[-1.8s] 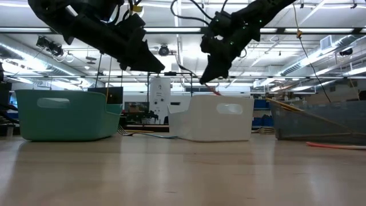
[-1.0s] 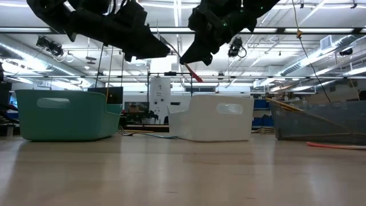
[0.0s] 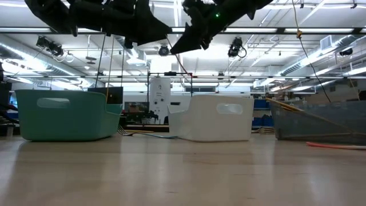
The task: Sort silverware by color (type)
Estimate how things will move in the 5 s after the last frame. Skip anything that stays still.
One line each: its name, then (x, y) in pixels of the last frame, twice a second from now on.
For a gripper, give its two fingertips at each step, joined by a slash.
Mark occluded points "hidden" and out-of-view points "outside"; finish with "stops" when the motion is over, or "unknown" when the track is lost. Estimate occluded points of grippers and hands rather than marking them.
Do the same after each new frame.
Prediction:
red-handled fork: (169, 42) (167, 39) (166, 37) (157, 43) (127, 44) (106, 45) (90, 58) (80, 80) (77, 96) (87, 121) (87, 121)
robot's left gripper: (167, 35)/(172, 30) (166, 36)/(172, 31) (170, 33)/(171, 32) (165, 46)/(166, 45) (135, 47)/(136, 47) (113, 48)/(113, 47) (97, 60)/(97, 59) (81, 92)/(81, 92) (73, 105)/(73, 105) (71, 106)/(74, 103) (119, 78)/(122, 77)
robot's right gripper: (172, 52)/(173, 52) (169, 46)/(169, 47) (167, 44)/(168, 45) (177, 58)/(178, 60) (184, 61)/(187, 66) (190, 72)/(192, 77) (187, 68)/(189, 74) (189, 70)/(191, 75) stops

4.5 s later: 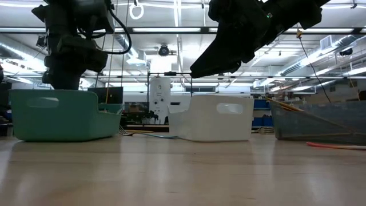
green plastic basket: (64, 116) (64, 116) (64, 116) (64, 116) (64, 116) (64, 116) (64, 116) (64, 116) (64, 116) (61, 115) (56, 115)
robot's left gripper: (71, 106)/(74, 103) (119, 78)/(122, 77) (120, 81)/(124, 81) (128, 90)/(131, 91) (126, 113)/(130, 113) (127, 119)/(131, 119) (138, 111)/(142, 111) (140, 109)/(144, 109) (130, 125)/(135, 126) (118, 133)/(122, 134) (114, 136)/(114, 136)
robot's right gripper: (192, 71)/(193, 76) (191, 70)/(192, 75) (192, 69)/(193, 75) (189, 65)/(191, 71) (189, 62)/(190, 68) (189, 61)/(190, 68) (189, 61)/(190, 68) (190, 61)/(191, 67) (188, 56)/(189, 63) stops

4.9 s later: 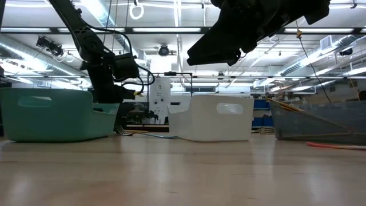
red-handled fork: (81, 121) (76, 121) (72, 121) stops
green plastic basket: (57, 115) (52, 115) (46, 115) stops
copper-colored fork: (124, 131) (124, 131) (124, 131) (124, 131) (124, 131) (124, 131) (124, 131) (122, 131) (123, 123) (137, 96) (155, 73)
robot's left gripper: (114, 136)/(114, 136) (121, 127)/(121, 127) (133, 117)/(133, 117) (136, 114)/(137, 114) (121, 118)/(124, 119) (114, 127)/(117, 129) (108, 132)/(112, 134) (107, 135)/(108, 135) (116, 125)/(117, 125) (134, 97)/(134, 97) (152, 76)/(152, 76)
robot's right gripper: (189, 56)/(189, 63) (191, 60)/(191, 67) (193, 64)/(193, 71) (193, 65)/(193, 71) (193, 64)/(193, 70) (190, 59)/(190, 66) (190, 59)/(190, 66) (190, 59)/(190, 66) (191, 60)/(191, 67) (199, 71)/(200, 74) (202, 70)/(203, 71)

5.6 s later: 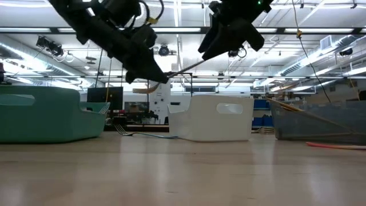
copper-colored fork: (171, 76) (185, 67) (199, 58) (202, 59) (204, 61) (204, 60) (202, 59) (200, 57) (197, 66) (193, 69) (192, 62)
robot's left gripper: (166, 81)/(167, 80) (187, 72)/(187, 72) (199, 61)/(200, 60) (200, 59)/(200, 57) (199, 57)/(201, 50) (204, 61)/(207, 53) (204, 60)/(205, 59) (203, 62)/(204, 61) (201, 66)/(201, 66) (193, 80)/(193, 80) (194, 67)/(195, 67)
robot's right gripper: (204, 59)/(201, 52) (208, 60)/(204, 51) (212, 63)/(208, 56) (211, 63)/(211, 62) (222, 71)/(221, 70) (215, 62)/(214, 61) (213, 57)/(212, 56) (212, 58)/(210, 53) (213, 53)/(209, 41) (215, 27)/(214, 28) (214, 43)/(215, 46)

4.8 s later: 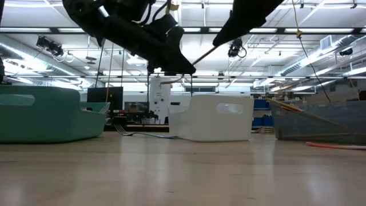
copper-colored fork: (192, 65) (195, 48) (197, 34) (197, 30) (200, 32) (210, 42) (229, 54) (268, 53) (309, 67) (324, 94) (321, 118)
robot's left gripper: (194, 71)/(195, 71) (197, 58)/(198, 58) (199, 38)/(200, 37) (200, 36)/(200, 36) (202, 35)/(204, 34) (199, 47)/(207, 44) (196, 53)/(203, 49) (183, 62)/(187, 59) (173, 64)/(177, 60) (171, 67)/(175, 63) (172, 67)/(175, 62)
robot's right gripper: (214, 43)/(215, 45) (214, 36)/(217, 41) (207, 18)/(211, 26) (206, 8)/(209, 15) (206, 10)/(207, 11) (206, 29)/(207, 30) (218, 38)/(218, 39) (252, 43)/(252, 45) (288, 59)/(287, 60) (311, 85)/(310, 86) (308, 95)/(305, 97)

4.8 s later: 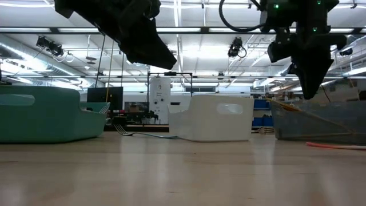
red-handled fork: (248, 131) (248, 131) (248, 131) (248, 131) (248, 131) (248, 131) (249, 131) (246, 124) (238, 104) (235, 91) (232, 84)
robot's left gripper: (172, 67)/(175, 63) (168, 64)/(170, 58) (146, 84)/(147, 80) (143, 87)/(144, 83) (144, 86)/(145, 83) (146, 85)/(147, 83) (146, 85)/(147, 83) (146, 84)/(147, 83) (147, 84)/(149, 82) (153, 76)/(157, 74) (162, 73)/(167, 71)
robot's right gripper: (311, 97)/(309, 98) (297, 87)/(295, 90) (261, 83)/(260, 85) (244, 97)/(244, 98) (239, 114)/(239, 114) (252, 133)/(250, 131) (254, 134)/(254, 134) (257, 128)/(257, 128) (243, 105)/(243, 105) (233, 92)/(233, 92) (235, 86)/(234, 86)

